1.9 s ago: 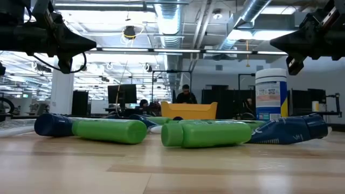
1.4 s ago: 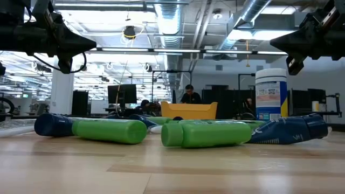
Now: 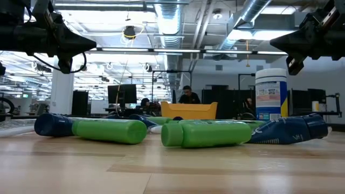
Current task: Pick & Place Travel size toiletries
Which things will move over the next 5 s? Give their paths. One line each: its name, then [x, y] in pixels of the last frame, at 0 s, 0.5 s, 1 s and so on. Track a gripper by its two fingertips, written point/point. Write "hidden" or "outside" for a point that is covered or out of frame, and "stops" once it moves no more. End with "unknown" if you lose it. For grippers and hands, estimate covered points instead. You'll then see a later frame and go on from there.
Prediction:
robot's left gripper: [97, 45]/[97, 45] [97, 45]/[97, 45] [97, 45]/[97, 45] [97, 45]/[97, 45] [97, 40]/[97, 39] [92, 15]/[92, 15] outside [119, 50]/[119, 50] [94, 92]/[95, 92] [87, 100]/[101, 93] [82, 106]/[97, 100]
robot's right gripper: [270, 44]/[270, 44] [270, 44]/[270, 44] [270, 39]/[270, 39] [273, 15]/[273, 16] [259, 14]/[255, 28] [253, 7]/[250, 21] [248, 15]/[248, 29] [248, 16]/[248, 30] [249, 19]/[249, 32] [249, 22]/[249, 35] [250, 24]/[250, 36]

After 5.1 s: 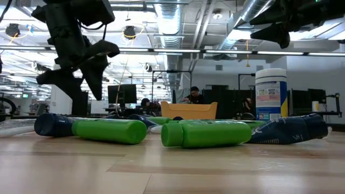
wrapped red and white toothbrush: [43, 127] [45, 120] [46, 114] [47, 108] hidden hidden hidden hidden hidden hidden hidden
robot's left gripper: [86, 107]/[101, 100] [84, 124]/[100, 120] [82, 128]/[92, 127] [95, 94]/[98, 92] outside outside outside outside outside stops
robot's right gripper: [250, 24]/[250, 36] [250, 25]/[250, 37] [250, 26]/[250, 38] [250, 26]/[250, 38] [250, 26]/[250, 38] [250, 27]/[251, 40] [248, 35]/[249, 46] [245, 38]/[246, 49] stops

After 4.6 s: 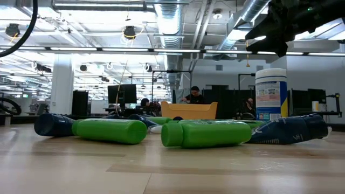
wrapped blue toothbrush: hidden hidden hidden hidden hidden hidden [236, 123] [238, 122] [230, 80] [207, 30] [199, 18]
robot's left gripper: outside outside outside outside outside outside outside outside outside outside [180, 11]/outside
robot's right gripper: [245, 39]/[246, 49] [245, 39]/[246, 49] [245, 39]/[246, 49] [245, 38]/[246, 49] [232, 55]/[234, 59] [234, 99]/[237, 101] [238, 124]/[241, 123] [243, 132]/[243, 131] [221, 86]/[222, 87] [203, 24]/[203, 27] [202, 17]/[202, 18]

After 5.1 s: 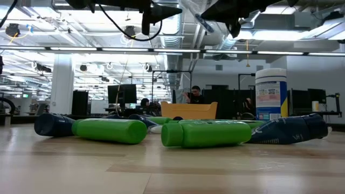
wrapped blue toothbrush: [198, 18] [200, 16] [200, 16] [186, 13] [163, 8] hidden hidden hidden hidden hidden hidden
robot's left gripper: [182, 9]/outside [186, 6]/outside [188, 0]/outside outside outside outside outside outside outside outside outside
robot's right gripper: [202, 17]/[202, 17] [200, 12]/[200, 12] [201, 12]/[201, 12] [202, 8]/[202, 10] outside outside outside/[229, 4] outside/[230, 6] outside/[230, 5] [230, 1]/[229, 9] [229, 1]/[229, 11]

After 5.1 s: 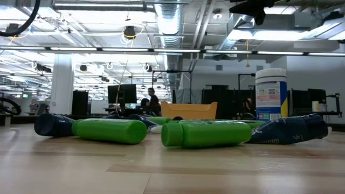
robot's left gripper: outside outside outside outside outside outside outside outside outside [120, 4]/outside [120, 4]/outside
robot's right gripper: [229, 1]/[229, 11] [231, 5]/[230, 15] [231, 6]/[231, 15] [231, 6]/[230, 15] [231, 6]/[230, 15] [231, 5]/[231, 14] [231, 6]/[230, 15] [243, 52]/[244, 59] [280, 93]/[273, 97] [292, 121]/[282, 121] [297, 142]/[289, 139]

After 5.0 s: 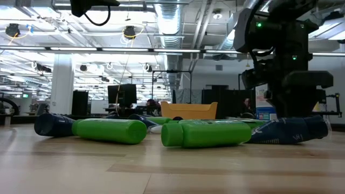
wrapped teal toothbrush: [279, 127] [269, 116] [230, 38] [223, 9] [220, 12] [216, 15] [211, 17] [208, 19] hidden hidden hidden
robot's left gripper: [120, 4]/outside [120, 4]/outside [141, 8]/outside [189, 13]/outside [216, 3]/outside [218, 0]/outside [219, 2]/[219, 1] outside outside outside outside
robot's right gripper: [297, 142]/[289, 139] [285, 126]/[284, 126] [232, 46]/[232, 47] [223, 19]/[223, 20] [221, 23]/[220, 25] [220, 23]/[220, 25] [224, 14]/[223, 20] outside outside outside/[231, 3] outside/[231, 3]

